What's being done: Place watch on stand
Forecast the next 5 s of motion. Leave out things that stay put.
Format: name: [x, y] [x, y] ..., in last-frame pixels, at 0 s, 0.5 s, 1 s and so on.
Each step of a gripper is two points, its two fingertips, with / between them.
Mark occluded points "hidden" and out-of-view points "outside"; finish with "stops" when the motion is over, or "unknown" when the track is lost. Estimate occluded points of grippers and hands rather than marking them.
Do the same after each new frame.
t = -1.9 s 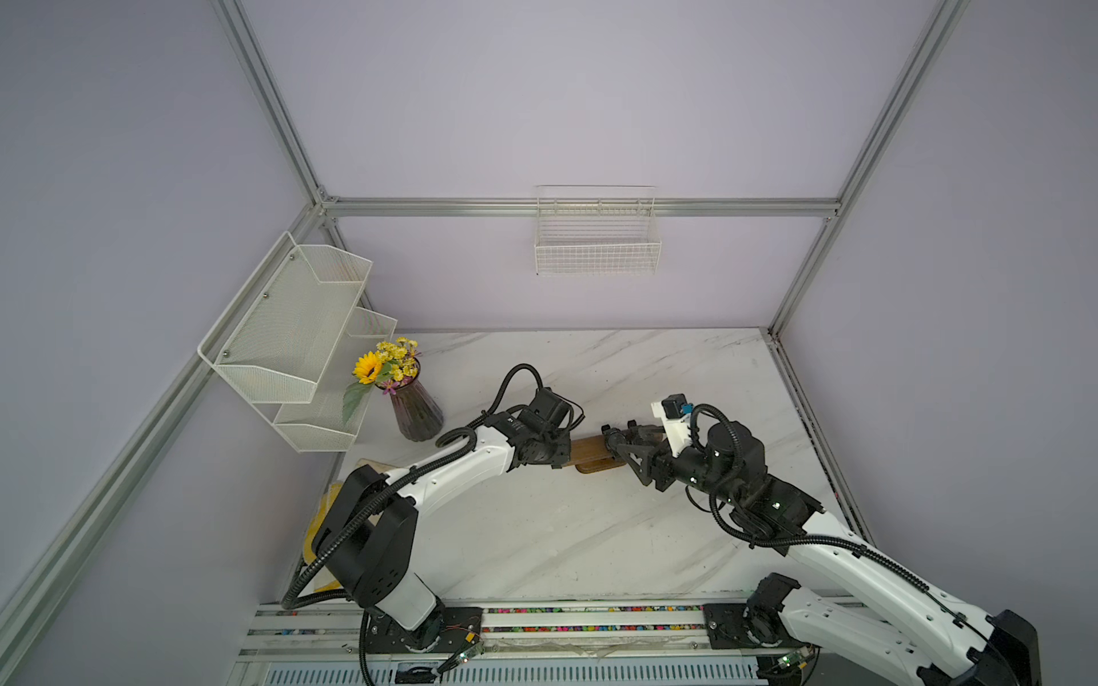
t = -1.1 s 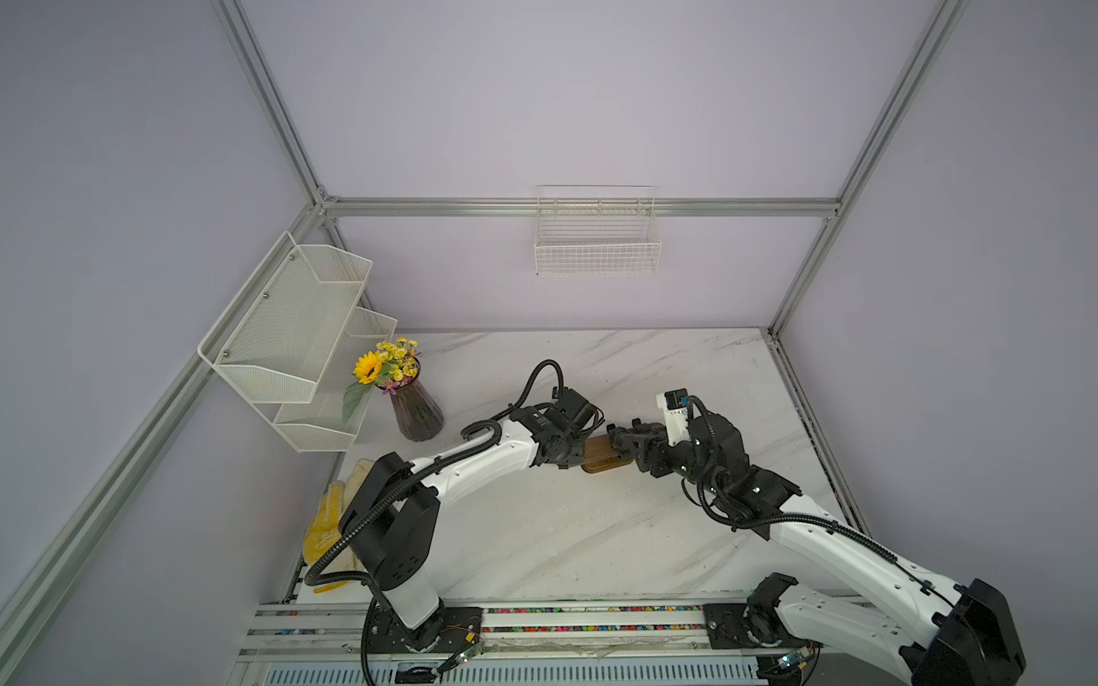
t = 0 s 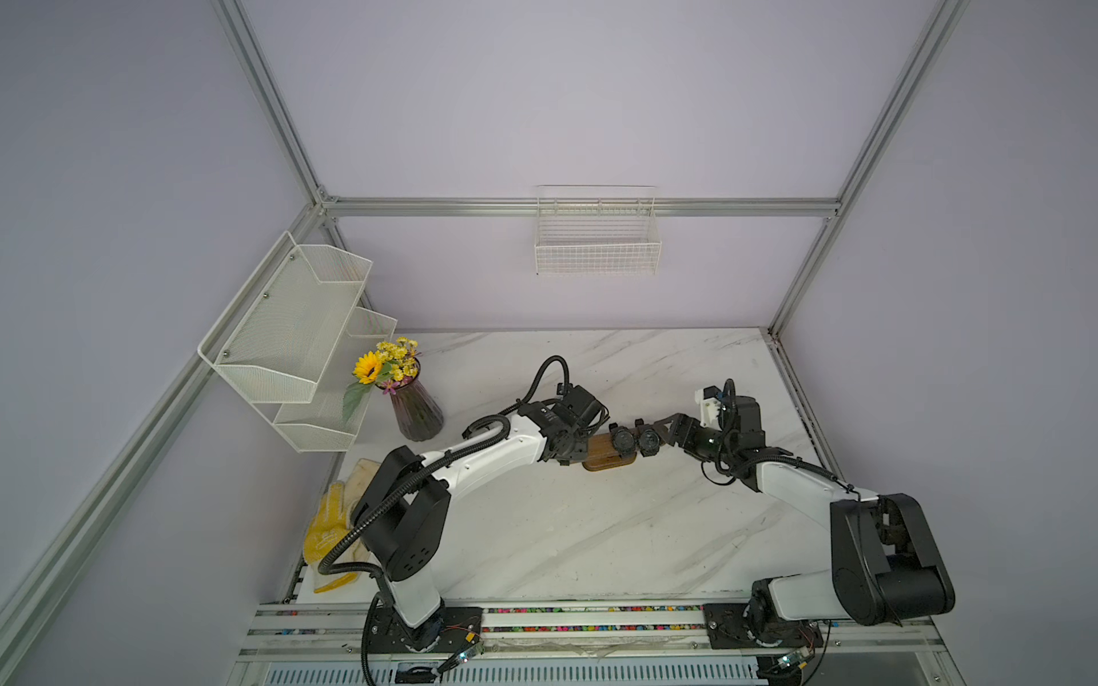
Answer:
robot's left gripper: [559, 444]/[575, 445] [560, 440]/[576, 441] [560, 440]/[576, 441] [560, 441]/[578, 442] [562, 444]/[582, 445] [561, 448]/[585, 450] [537, 438]/[580, 440] [455, 438]/[498, 427] stops
robot's right gripper: [654, 426]/[673, 437] [640, 441]/[656, 448] [660, 430]/[681, 441] [653, 424]/[673, 432] [652, 425]/[669, 432] [655, 421]/[673, 427] [634, 426]/[658, 426] [565, 455]/[590, 446] stops

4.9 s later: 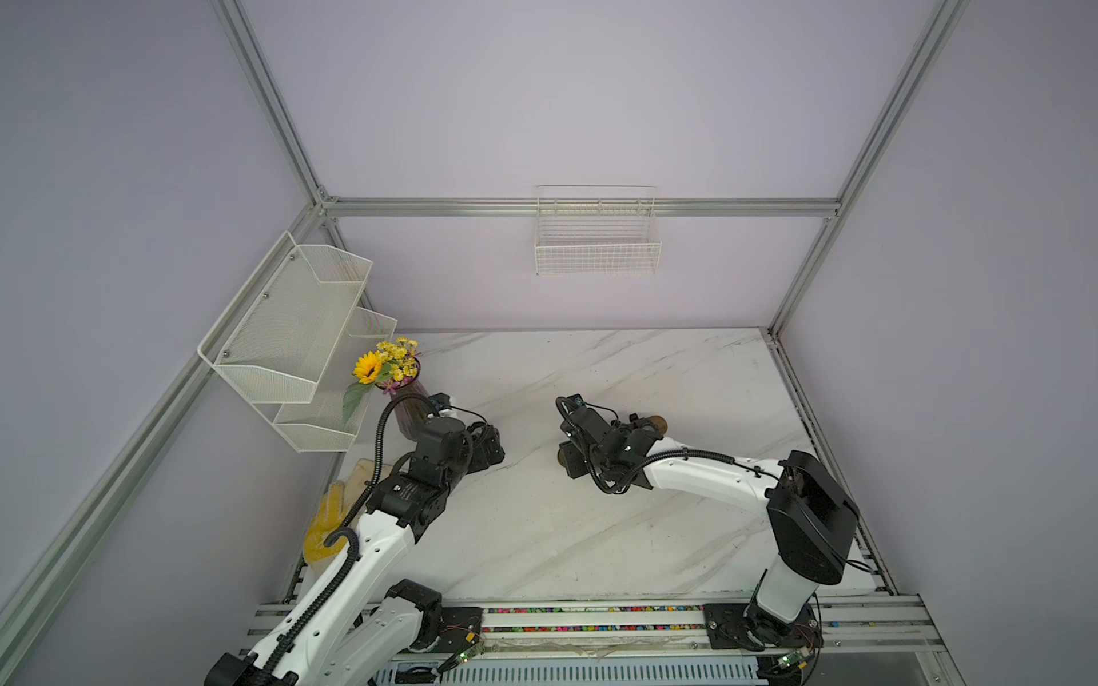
slim black watch: [570, 454] [582, 450] [594, 446] stops
chunky black watch: [491, 454] [491, 454] [491, 454] [491, 454] [491, 454] [494, 455] [501, 456] [508, 457] [513, 457] [522, 451] [553, 445]
robot's left gripper: [453, 444]/[497, 433] [453, 444]/[497, 433] [454, 445]/[498, 433] [445, 457]/[489, 444] [432, 474]/[473, 460] [458, 459]/[489, 449] [483, 459]/[510, 455] [490, 458]/[513, 457] [505, 459]/[512, 460] [514, 442]/[519, 443] [547, 440]/[549, 441]
robot's right gripper: [563, 453]/[583, 445] [577, 449]/[598, 443] [591, 443]/[612, 437] [593, 431]/[622, 424] [622, 437]/[650, 431] [616, 440]/[642, 434] [614, 442]/[640, 436] [613, 442]/[639, 436] [612, 443]/[638, 437] [609, 440]/[635, 434] [613, 431]/[636, 421]

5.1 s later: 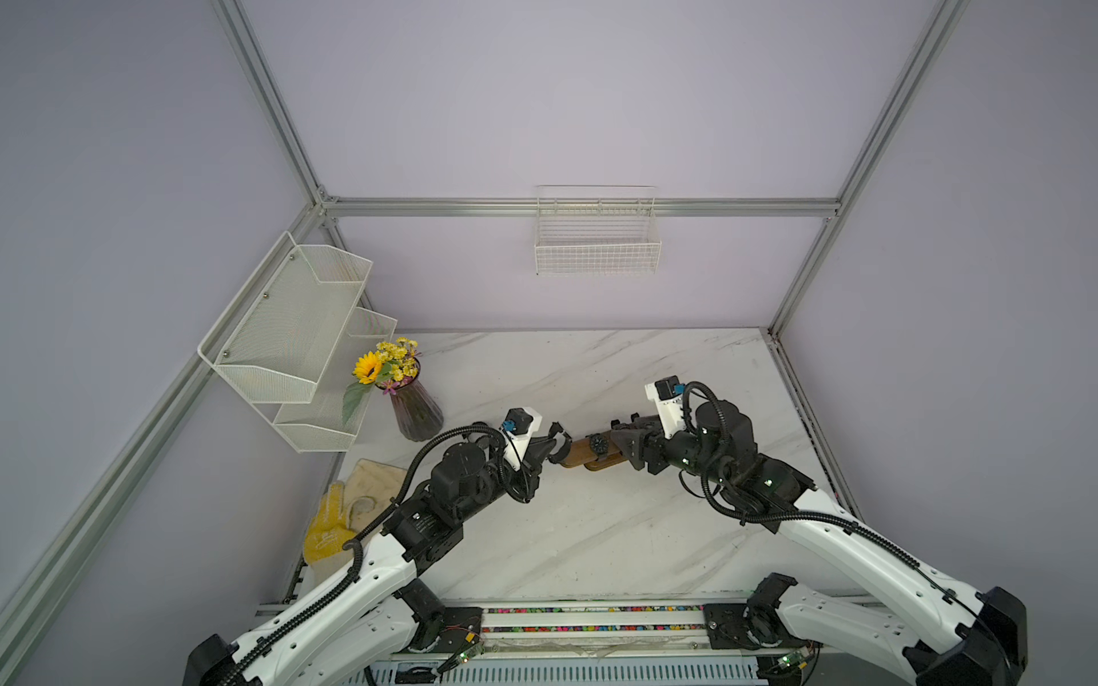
chunky black watch: [558, 444] [592, 480] [595, 487] [598, 486] [602, 469] [606, 452] [609, 441] [607, 439] [606, 439] [599, 450] [604, 465]
robot's left gripper: [553, 439]/[555, 441] [591, 475]/[591, 477] [595, 489]/[595, 491] [592, 469]/[593, 471] [581, 434]/[582, 435] [589, 440]/[590, 441] [597, 445]/[598, 446] [599, 444]/[602, 447] [595, 445]/[605, 457] [584, 443]/[604, 468] [598, 476]/[605, 490]
robot's right gripper: [612, 435]/[634, 423] [621, 460]/[636, 440] [624, 475]/[634, 451] [615, 476]/[625, 453] [600, 439]/[621, 439] [593, 434]/[613, 446] [588, 434]/[606, 444] [592, 432]/[605, 437] [592, 433]/[605, 434] [584, 440]/[597, 433] [581, 461]/[591, 450]

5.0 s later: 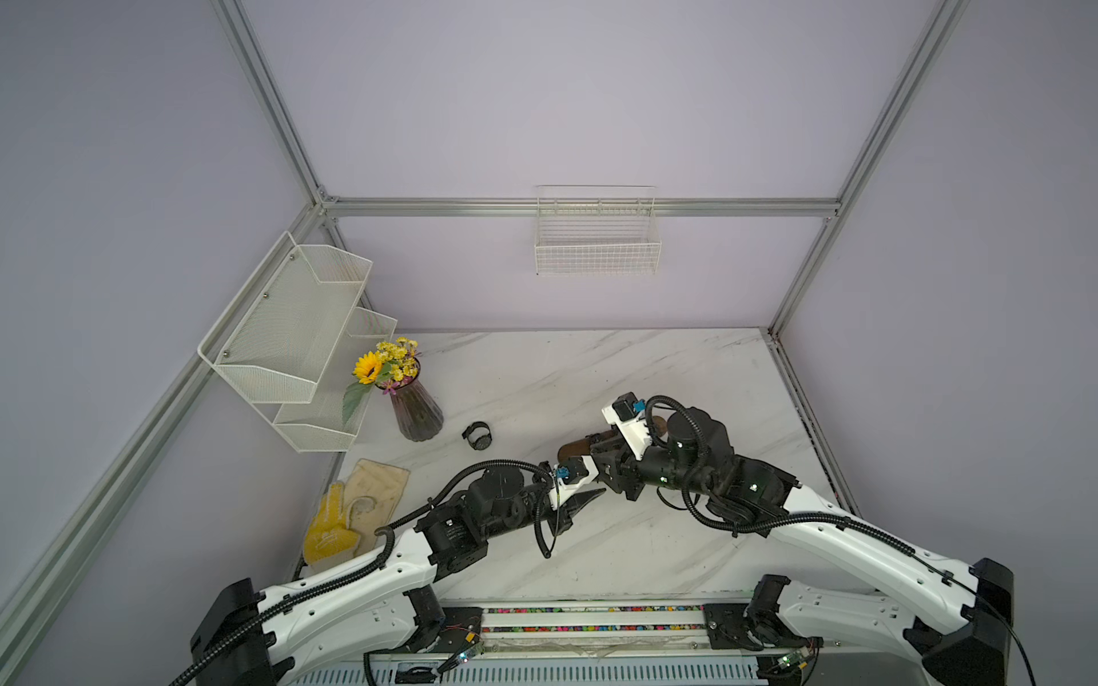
chunky black watch: [604, 466] [614, 511] [623, 508] [628, 506] [628, 501] [624, 452] [594, 445] [584, 451] [582, 458] stops
robot's left gripper: [598, 476]/[605, 491] [599, 479]/[605, 493] [607, 501]/[616, 519] [615, 500]/[625, 519] [620, 499]/[624, 507] [617, 467]/[618, 469] [579, 439]/[580, 440] [579, 460]/[581, 461] [581, 464]/[583, 465] [578, 462]/[584, 465] [552, 441]/[579, 454]
robot's right gripper: [581, 462]/[590, 451] [589, 456]/[597, 447] [642, 461]/[658, 461] [651, 459]/[666, 459] [651, 460]/[666, 460] [636, 469]/[649, 465] [595, 490]/[605, 475] [577, 491]/[584, 475] [576, 489]/[583, 473] [576, 484]/[578, 479] [581, 481]/[584, 477]

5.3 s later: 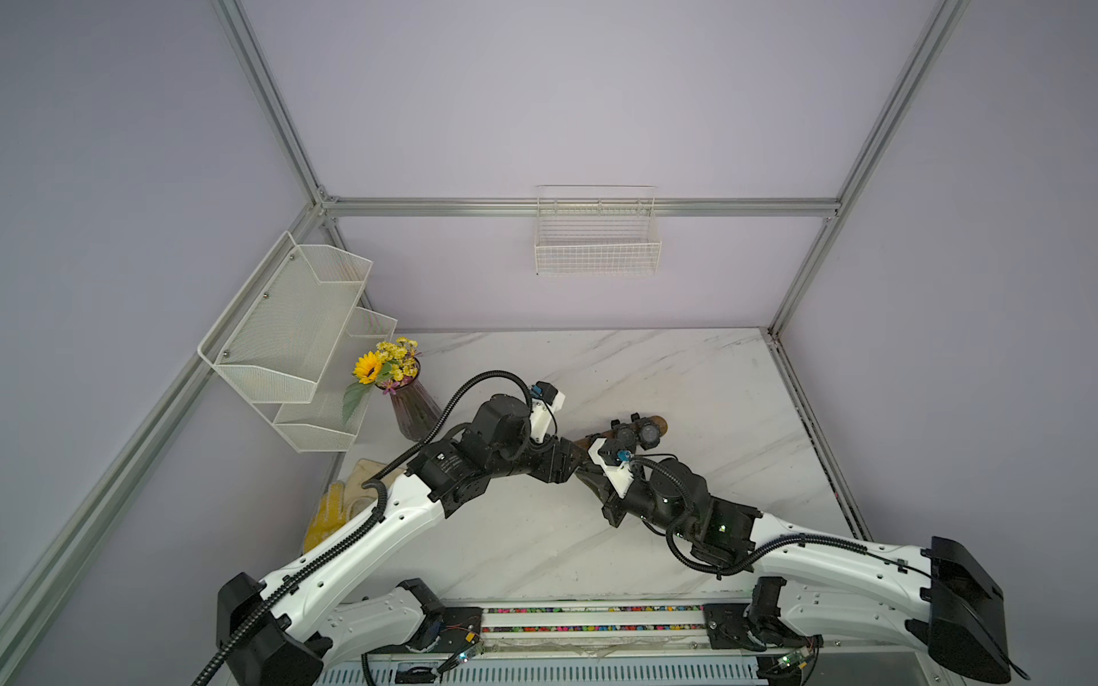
chunky black watch: [575, 458] [578, 454] [581, 450] [582, 447] [598, 438] [593, 437] [584, 439] [579, 441] [577, 440] [576, 443] [577, 449]
robot's left gripper: [560, 445]/[586, 455] [566, 448]/[589, 454] [572, 444]/[591, 448] [575, 441]/[587, 443] [559, 451]/[580, 458] [566, 459]/[583, 474] [568, 454]/[587, 468] [575, 451]/[589, 461] [581, 454]/[585, 457] [583, 457]/[586, 460] [552, 441]/[578, 462]
robot's right gripper: [577, 473]/[580, 469] [576, 463]/[579, 459] [573, 455]/[576, 453] [576, 455]/[579, 453] [590, 445]/[593, 443] [589, 429]/[592, 428] [577, 441]/[579, 440] [575, 444]/[578, 443] [574, 446]/[578, 444] [578, 451]/[579, 449] [589, 453]/[592, 451]

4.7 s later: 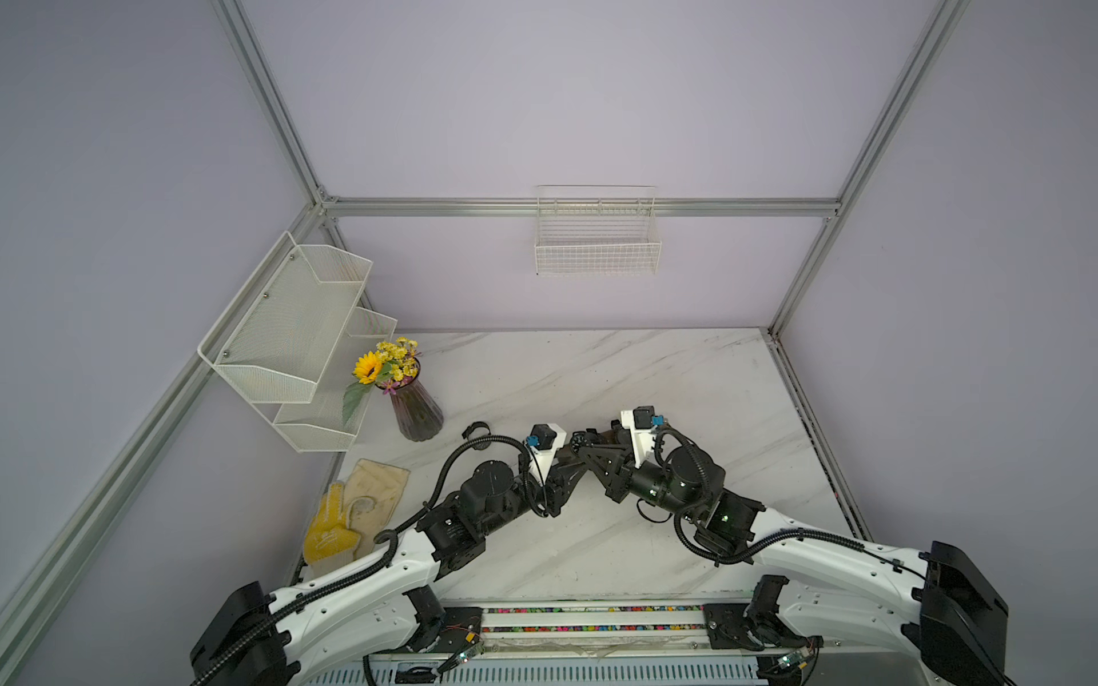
chunky black watch: [576, 446] [577, 451] [578, 455] [577, 459] [574, 463] [573, 467] [573, 468] [573, 468] [573, 466] [571, 465] [552, 477]
robot's left gripper: [577, 453]/[588, 464] [561, 443]/[588, 460] [569, 446]/[588, 457] [576, 449]/[587, 454] [576, 451]/[584, 455] [575, 455]/[583, 459] [576, 457]/[584, 461] [572, 456]/[590, 465] [574, 457]/[590, 465] [567, 456]/[581, 460] [544, 473]/[560, 473]
robot's right gripper: [580, 452]/[582, 450] [586, 462]/[588, 460] [579, 465]/[581, 462] [576, 470]/[579, 467] [576, 474]/[578, 471] [576, 478]/[580, 472] [579, 485]/[585, 477] [579, 481]/[579, 480] [572, 473]/[572, 472] [568, 477]/[578, 465] [602, 470]/[627, 448]

